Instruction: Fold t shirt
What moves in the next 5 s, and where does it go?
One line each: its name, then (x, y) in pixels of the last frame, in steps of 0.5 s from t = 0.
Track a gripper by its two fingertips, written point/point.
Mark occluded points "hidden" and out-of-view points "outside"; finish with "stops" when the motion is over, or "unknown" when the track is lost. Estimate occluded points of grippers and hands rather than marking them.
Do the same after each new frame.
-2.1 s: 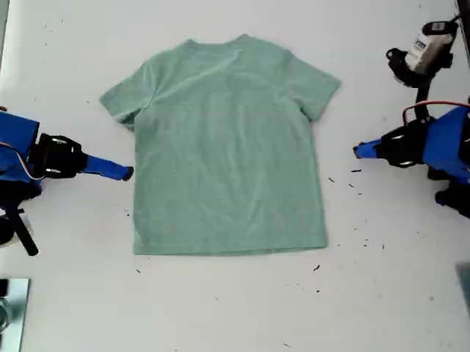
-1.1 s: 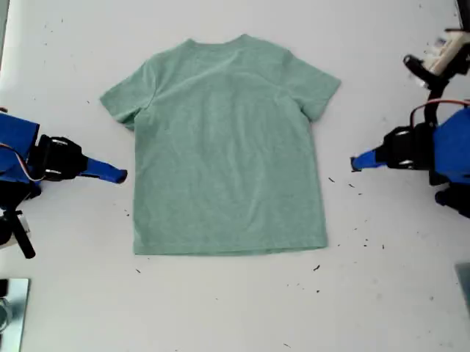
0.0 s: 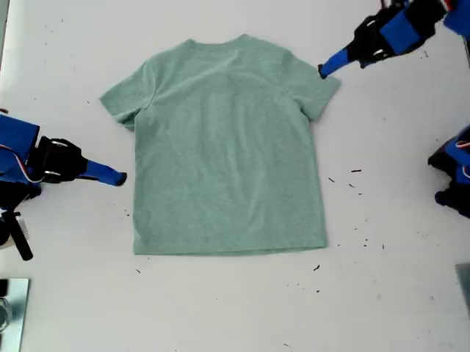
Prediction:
robot's left gripper: (121, 184)/(121, 184) (121, 184)/(121, 184) (121, 184)/(121, 184) (121, 184)/(121, 184) (121, 184)/(121, 184) (121, 184)/(121, 184) (121, 184)/(121, 184) (123, 183)/(123, 183) (130, 116)/(130, 116) (117, 58)/(141, 57) (122, 80)/(145, 79)
robot's right gripper: (360, 57)/(331, 63) (344, 75)/(318, 81) (336, 78)/(334, 79) (338, 45)/(335, 46) (248, 59)/(246, 60) (240, 77)/(220, 83) (328, 95)/(325, 96) (372, 152)/(370, 152) (368, 150)/(366, 150) stops

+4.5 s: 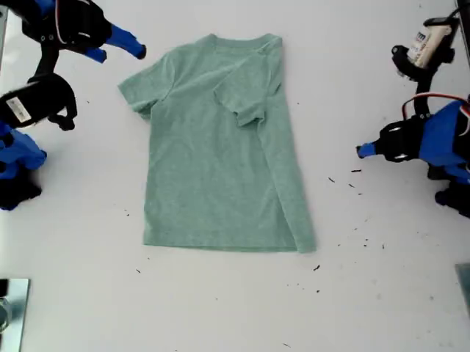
green t-shirt: (219, 145) (219, 145) (219, 145) (213, 141) (226, 152) (228, 154) (228, 154) (228, 154) (228, 154) (231, 153) (237, 154)
robot's left gripper: (117, 58)/(141, 57) (123, 83)/(146, 82) (134, 101)/(144, 101) (145, 49)/(146, 49) (238, 97)/(239, 97) (240, 68)/(259, 71) (169, 70)/(170, 70) (128, 127)/(128, 127) stops
robot's right gripper: (365, 149)/(362, 149) (365, 149)/(362, 149) (363, 148)/(361, 148) (362, 149)/(360, 150) (364, 152)/(362, 152) (364, 152)/(362, 152) (364, 151)/(362, 152) (362, 155)/(348, 159) (317, 190)/(282, 204) (311, 208)/(290, 218) (329, 208)/(326, 210)

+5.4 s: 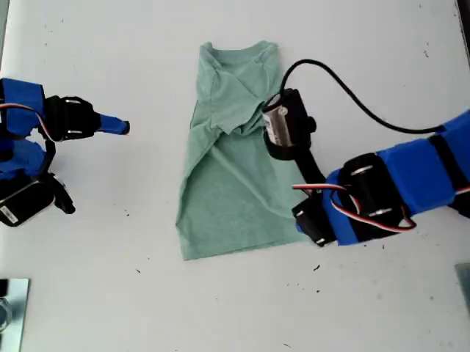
green t-shirt: (242, 158) (234, 153) (236, 157) (236, 157) (236, 157) (236, 157) (235, 157) (231, 158) (225, 151) (233, 148) (240, 153)
robot's left gripper: (129, 129)/(129, 129) (129, 129)/(129, 129) (129, 129)/(129, 129) (129, 132)/(130, 132) (128, 151)/(128, 151) (134, 203)/(157, 208) (163, 219)/(187, 226) (168, 224)/(168, 224) (162, 187)/(163, 187) (232, 218)/(232, 218) (238, 213)/(257, 225)
robot's right gripper: (310, 217)/(308, 219) (253, 191)/(250, 192) (255, 213)/(234, 224) (319, 188)/(306, 196) (377, 165)/(375, 166) (375, 162)/(373, 163) (372, 163)/(370, 164) (371, 166)/(369, 166) (369, 164)/(367, 165) (371, 167)/(369, 167) (371, 168)/(369, 169)

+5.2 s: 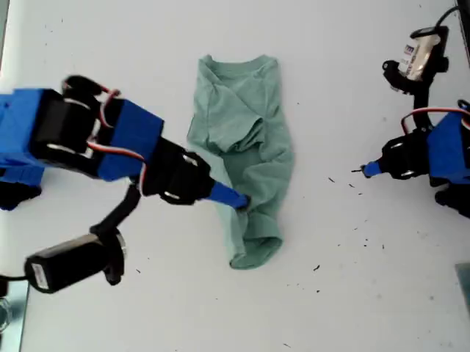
green t-shirt: (242, 156) (242, 160) (242, 160) (242, 160) (242, 160) (242, 161) (241, 189) (239, 215) (232, 202) (243, 162) (258, 152)
robot's left gripper: (223, 192)/(237, 201) (159, 172)/(170, 175) (121, 173)/(122, 173) (183, 227)/(204, 239) (206, 242)/(230, 257) (224, 237)/(228, 239) (227, 253)/(227, 254) (211, 294)/(212, 295) (220, 234)/(220, 235) (215, 151)/(238, 158) (131, 105)/(140, 95)
robot's right gripper: (371, 168)/(369, 169) (371, 168)/(369, 169) (372, 169)/(370, 170) (303, 193)/(275, 206) (283, 222)/(257, 236) (266, 233)/(263, 235) (261, 254)/(260, 255) (258, 286)/(257, 288) (249, 215)/(248, 216) (282, 123)/(282, 124) (325, 124)/(325, 124)

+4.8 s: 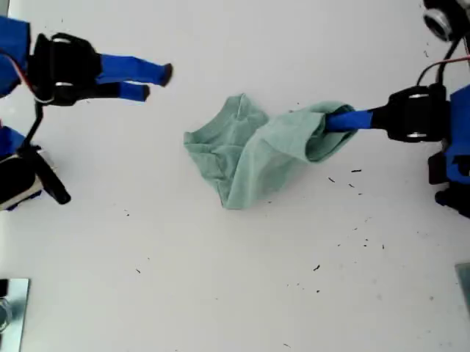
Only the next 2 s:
green t-shirt: (261, 149) (253, 156) (248, 153) stops
robot's left gripper: (153, 97)/(167, 88) (133, 110)/(140, 100) (147, 128)/(156, 121) (125, 162)/(126, 161) (126, 172)/(129, 170)
robot's right gripper: (325, 122)/(325, 122) (307, 126)/(301, 125) (284, 97)/(250, 106) (350, 127)/(347, 127) (364, 157)/(362, 157)

